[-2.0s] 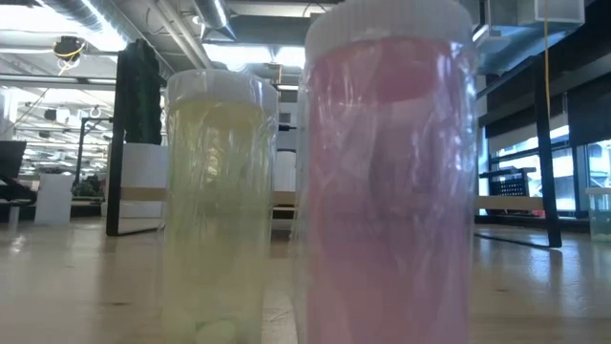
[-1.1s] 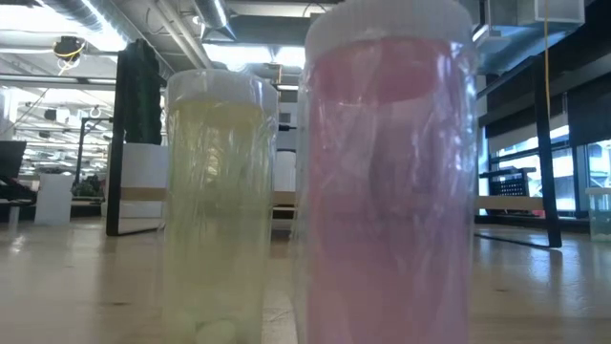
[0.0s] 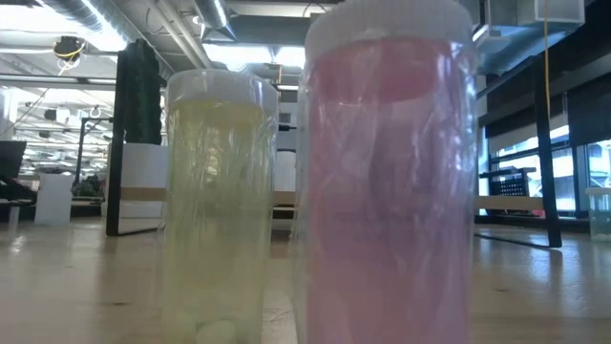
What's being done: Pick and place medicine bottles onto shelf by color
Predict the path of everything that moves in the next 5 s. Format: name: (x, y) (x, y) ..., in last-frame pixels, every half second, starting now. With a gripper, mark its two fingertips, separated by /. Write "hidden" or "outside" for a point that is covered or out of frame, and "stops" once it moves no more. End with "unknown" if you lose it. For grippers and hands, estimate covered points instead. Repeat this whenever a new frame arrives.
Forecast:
white medicine bottle: hidden hidden hidden hidden (36, 12) (178, 24) (270, 47) (285, 89) (289, 125) (291, 141) (290, 155)
robot's left gripper: outside outside outside outside outside (225, 3)/outside (270, 42)/(274, 33) (279, 90)/(279, 85) (280, 126)/(280, 122) (280, 141)/(281, 138) (277, 151)/(279, 149)
robot's right gripper: outside outside outside outside outside/(400, 4) outside/(400, 17) (406, 17)/(395, 33) (397, 25)/(392, 41) stops

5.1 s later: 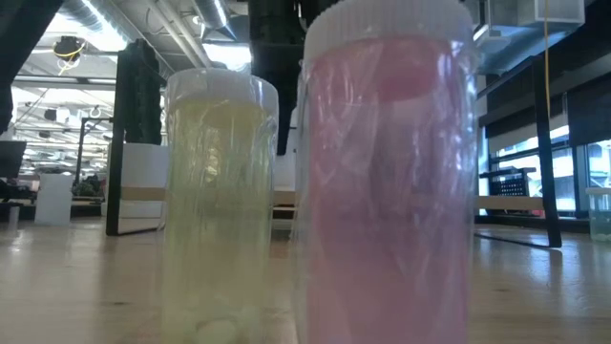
robot's left gripper: (278, 156)/(280, 154) (279, 157)/(281, 155) (279, 157)/(281, 155) (280, 164)/(282, 162) (279, 166)/(283, 164) (279, 162)/(284, 158) (281, 130)/(288, 127) (270, 93)/(276, 88) (242, 29)/(253, 14) outside outside
robot's right gripper: (397, 25)/(392, 41) (397, 25)/(392, 41) (397, 25)/(392, 41) (397, 25)/(392, 41) (397, 25)/(392, 41) (397, 25)/(392, 41) (397, 25)/(392, 41) (397, 25)/(392, 41) (397, 25)/(392, 41) (394, 23)/(390, 39) outside/(397, 1)

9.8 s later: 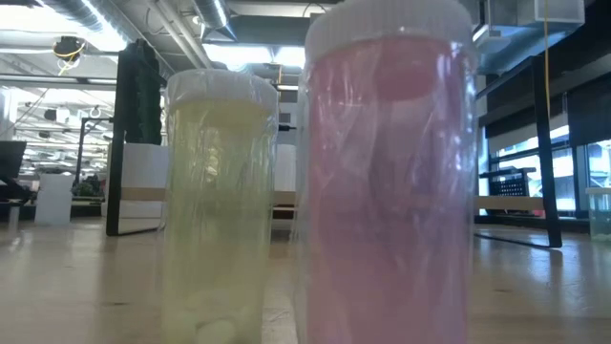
robot's right gripper: outside outside outside outside outside outside (418, 39)/(413, 49) (426, 121)/(418, 125) (431, 159)/(422, 160) (423, 164)/(415, 165) (422, 165)/(413, 166)

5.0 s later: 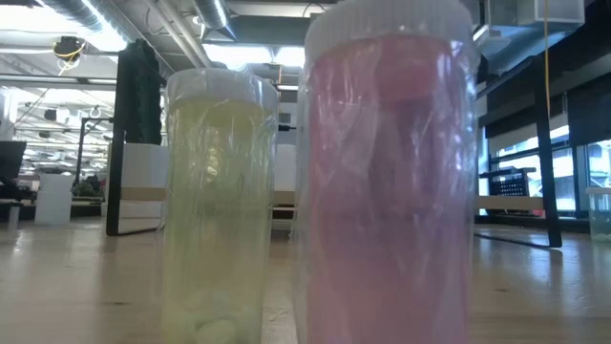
robot's left gripper: outside outside outside outside outside outside outside outside outside outside (269, 130)/(114, 49)
robot's right gripper: (422, 165)/(413, 166) (422, 165)/(409, 165) (425, 163)/(412, 164) (419, 125)/(408, 129) (400, 11)/(388, 29) outside outside outside outside outside outside

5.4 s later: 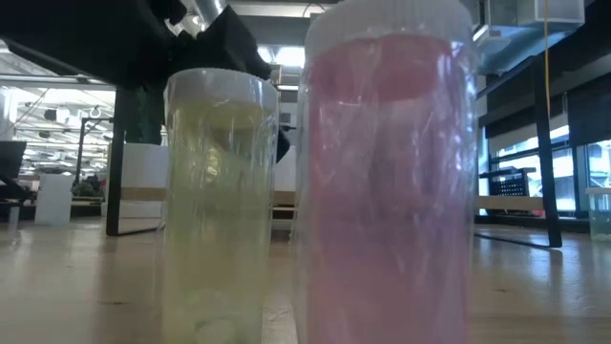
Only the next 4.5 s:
yellow medicine bottle: (218, 213) (220, 213) (221, 213) (221, 213) (226, 214) (232, 214) (237, 195) (244, 150) (274, 100) (338, 45)
robot's left gripper: (277, 151)/(150, 68) (299, 142)/(216, 71) (270, 144)/(141, 64) (276, 165)/(153, 110) (285, 161)/(184, 118) (284, 159)/(218, 130) (278, 156)/(231, 135) (277, 155)/(232, 133) (285, 55)/(260, 20) (334, 1)/outside

